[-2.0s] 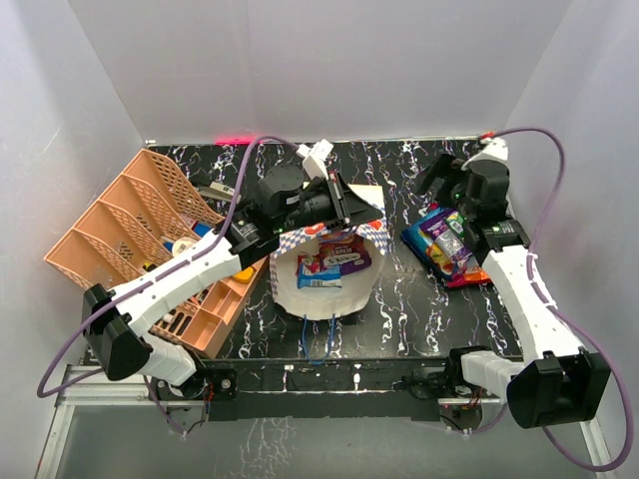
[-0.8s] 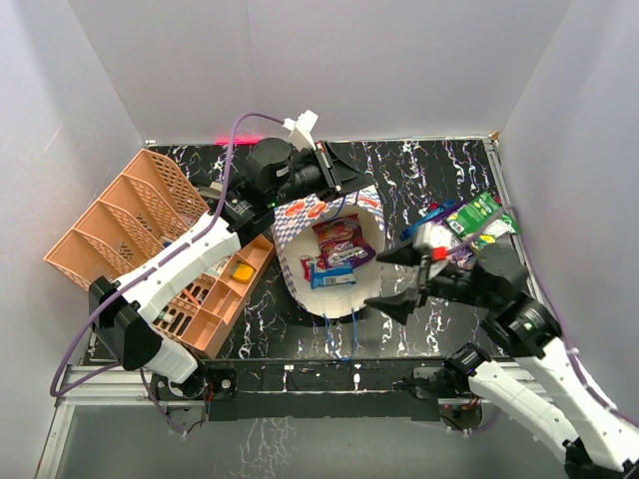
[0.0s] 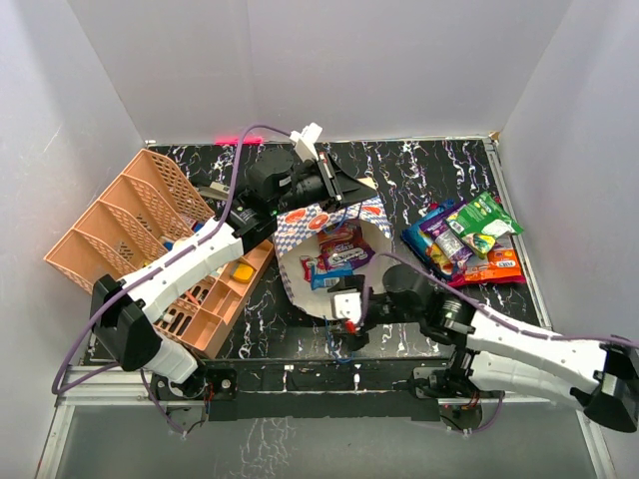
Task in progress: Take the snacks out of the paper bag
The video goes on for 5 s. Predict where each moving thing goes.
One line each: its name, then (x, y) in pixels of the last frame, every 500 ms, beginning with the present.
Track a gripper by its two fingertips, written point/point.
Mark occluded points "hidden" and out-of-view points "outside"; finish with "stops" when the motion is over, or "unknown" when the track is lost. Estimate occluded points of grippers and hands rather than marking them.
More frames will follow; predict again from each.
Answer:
small light-blue snack packet: (332, 276) (332, 276) (332, 276) hidden hidden hidden (338, 277) (355, 264) (406, 233) (417, 208) hidden
robot's left gripper: (375, 191)/(376, 191) (374, 197)/(374, 197) (372, 196)/(372, 196) (371, 198)/(371, 198) (370, 200)/(370, 200) (370, 200)/(370, 200) (368, 201)/(368, 201) (364, 199)/(364, 199) (359, 200)/(359, 200) (360, 208)/(360, 208) (365, 209)/(365, 209)
robot's right gripper: (331, 331)/(327, 291) (337, 301)/(338, 271) (332, 292)/(333, 265) (328, 285)/(331, 272) (325, 286)/(328, 275) (322, 281)/(327, 273) (337, 286)/(341, 282) (357, 267)/(361, 264) (404, 242)/(409, 240) (437, 215)/(443, 215) (475, 205)/(480, 207)

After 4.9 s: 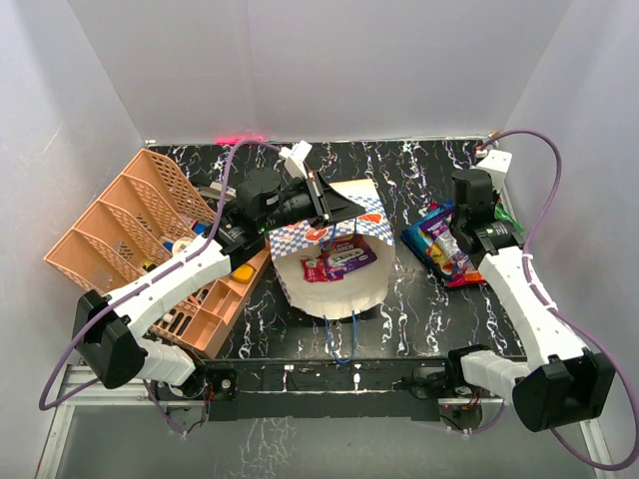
checkered paper bag: (332, 250) (332, 250) (332, 250) (332, 250) (331, 250) (330, 250) (330, 250) (330, 250) (329, 250) (328, 248) (324, 237)
small red snack packet: (321, 268) (321, 268) (321, 268) (321, 268) (321, 268) (321, 268) (321, 268) (321, 268) (320, 268) (319, 265) (316, 255)
robot's left gripper: (364, 209)/(364, 209) (369, 213)/(369, 213) (367, 213)/(368, 213) (367, 214)/(367, 214) (362, 216)/(362, 216) (354, 219)/(355, 219) (356, 211)/(357, 211) stops
robot's right gripper: (473, 205)/(478, 206) (482, 215)/(488, 217) (479, 215)/(495, 221) (454, 202)/(490, 212) (384, 231)/(426, 220) (383, 292)/(403, 250) (355, 312)/(350, 278) (346, 300)/(340, 273) (349, 283)/(344, 261) (343, 266)/(339, 245) (335, 248)/(334, 244)

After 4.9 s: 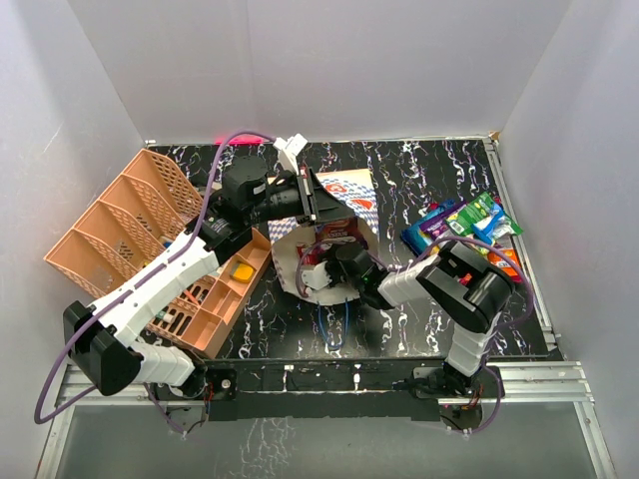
purple Fox's berries candy bag: (339, 239) (343, 252) (346, 277) (380, 299) (406, 300) (410, 293) (411, 297) stops
robot's left gripper: (354, 212)/(354, 212) (350, 207)/(350, 207) (345, 200)/(345, 200) (340, 198)/(340, 198) (340, 199)/(340, 198) (336, 198)/(337, 198) (336, 198)/(336, 198) (335, 199)/(335, 199) (335, 201)/(335, 200) (336, 205)/(336, 205) (337, 213)/(337, 213)
robot's right gripper: (335, 251)/(334, 243) (331, 236)/(331, 234) (346, 273)/(346, 270) (396, 291)/(397, 288) (412, 279)/(412, 276) (409, 287)/(408, 284) (413, 308)/(412, 304) (406, 320)/(400, 294) (347, 308)/(344, 280) (319, 287)/(318, 267) (311, 257)/(312, 237)

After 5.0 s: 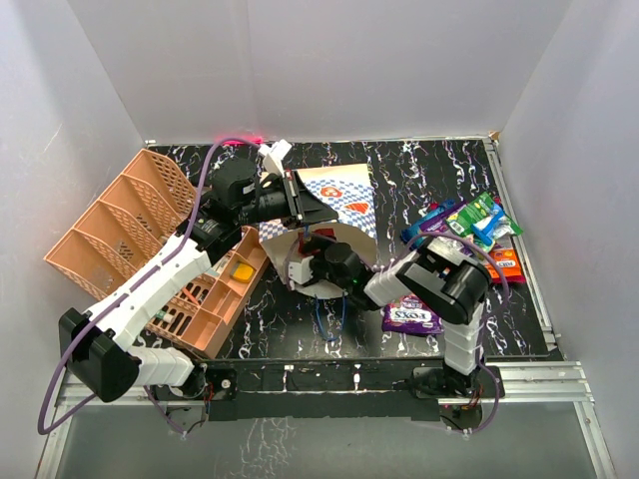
checkered paper bag: (319, 232) (319, 230) (320, 227) (323, 222) (326, 223) (329, 224) (330, 223) (329, 224) stops
small red snack packet: (318, 242) hidden hidden (340, 219) (344, 221) (348, 225) (347, 223) hidden hidden hidden (324, 254)
robot's left gripper: (337, 213)/(337, 213) (337, 219)/(337, 219) (336, 220)/(336, 219) (335, 218)/(335, 217) (338, 210)/(338, 210) (342, 199)/(342, 199) stops
robot's right gripper: (310, 255)/(311, 236) (312, 231)/(315, 214) (304, 235)/(321, 213) (307, 226)/(333, 213) (312, 229)/(333, 220) (309, 224)/(337, 220) (312, 215)/(341, 217) (288, 242)/(312, 237) (292, 258)/(317, 247) (295, 238)/(325, 226) (303, 234)/(329, 228)

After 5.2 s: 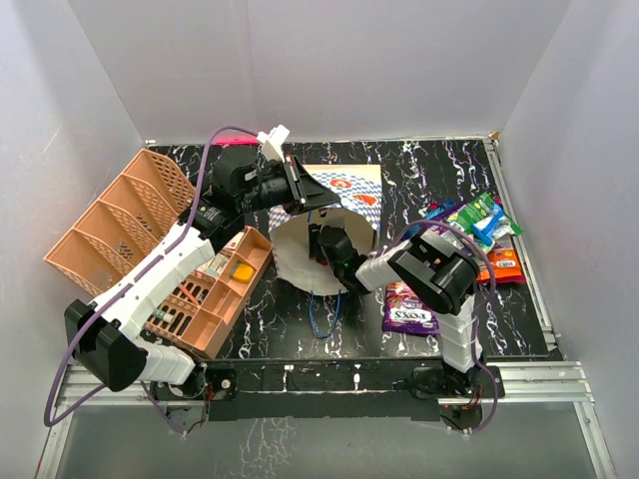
checkered paper bag: (324, 229) (328, 229) (330, 222) (325, 220) (322, 220) (322, 226) (327, 228) (327, 195) (315, 174) (305, 171) (305, 171)
small red snack packet: (324, 254) (324, 268) (339, 279) (372, 285) (402, 295) (402, 309) stops
robot's left gripper: (339, 197)/(339, 197) (338, 198)/(338, 198) (336, 197)/(336, 197) (335, 195)/(335, 194) (335, 184)/(335, 184) (344, 163)/(344, 163) (355, 135)/(355, 134) (339, 115)/(339, 114) (309, 99)/(309, 99) (272, 115)/(272, 91) (248, 120)/(260, 92)
robot's right gripper: (311, 239)/(324, 236) (311, 253)/(317, 250) (316, 270)/(320, 267) (358, 268)/(363, 266) (399, 280)/(405, 282) (408, 285)/(417, 290) (408, 276)/(425, 284) (402, 259)/(423, 265) (389, 264)/(412, 267) (378, 256)/(414, 259) (382, 238)/(419, 243)

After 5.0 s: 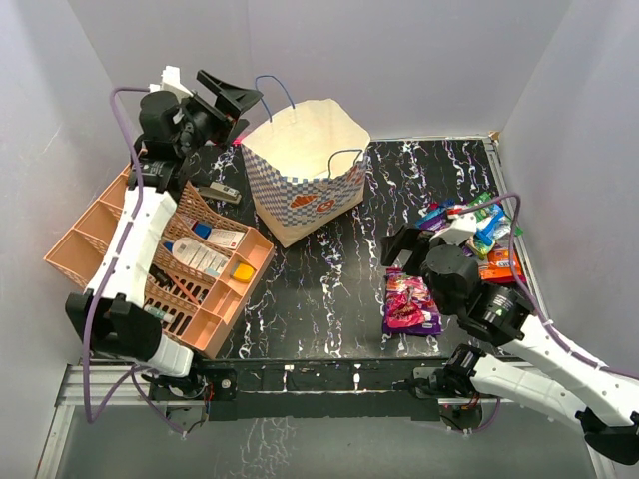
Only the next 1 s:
robot's left gripper: (247, 120)/(259, 93) (224, 145)/(252, 138) (144, 187)/(186, 196)
robot's right gripper: (383, 237)/(421, 243) (409, 205)/(447, 204) (449, 172)/(490, 169)

